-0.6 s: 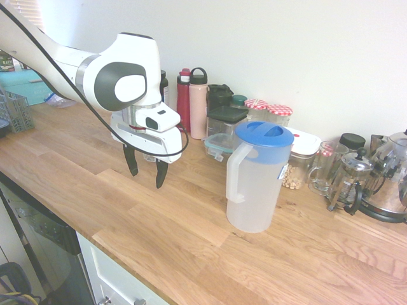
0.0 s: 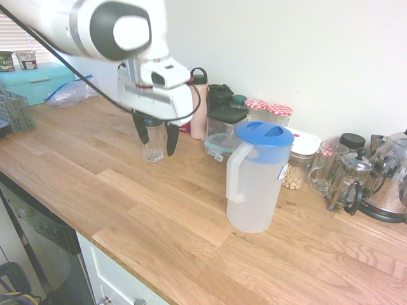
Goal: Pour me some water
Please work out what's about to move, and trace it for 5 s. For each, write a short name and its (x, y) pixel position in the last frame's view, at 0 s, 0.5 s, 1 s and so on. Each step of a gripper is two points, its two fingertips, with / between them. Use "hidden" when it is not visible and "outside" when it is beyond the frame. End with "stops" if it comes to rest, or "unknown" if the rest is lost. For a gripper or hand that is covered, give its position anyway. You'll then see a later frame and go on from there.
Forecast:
translucent pitcher with blue lid: (257, 177) (257, 177) (257, 177) (257, 177) (257, 176) (259, 175) (256, 170) (241, 147) (181, 113) (158, 119) (166, 131)
gripper: (169, 159)/(146, 148) (206, 121)/(179, 108) (238, 155)/(206, 138) (255, 179)/(223, 163) (256, 176)/(230, 164) (250, 172)/(235, 165) (243, 167)/(240, 165) (227, 136)/(224, 135) (178, 104)/(175, 104) (161, 102)/(158, 103) (170, 108)/(168, 109)

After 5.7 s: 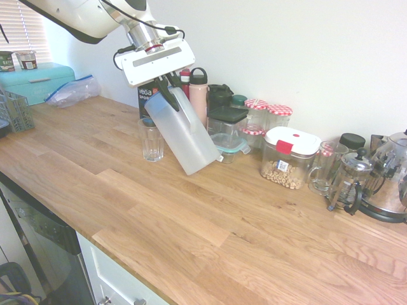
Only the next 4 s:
translucent pitcher with blue lid: (182, 130) (184, 134) (185, 136) (189, 116) (210, 121) (237, 132) (248, 146) (244, 159) (242, 165)
gripper: (182, 105)/(180, 106) (184, 108)/(182, 109) (183, 111)/(181, 112) (189, 96)/(186, 97) (208, 93)/(205, 94) (235, 129)/(232, 129) (239, 141)/(236, 140) (232, 153)/(229, 152) (229, 159)/(226, 158)

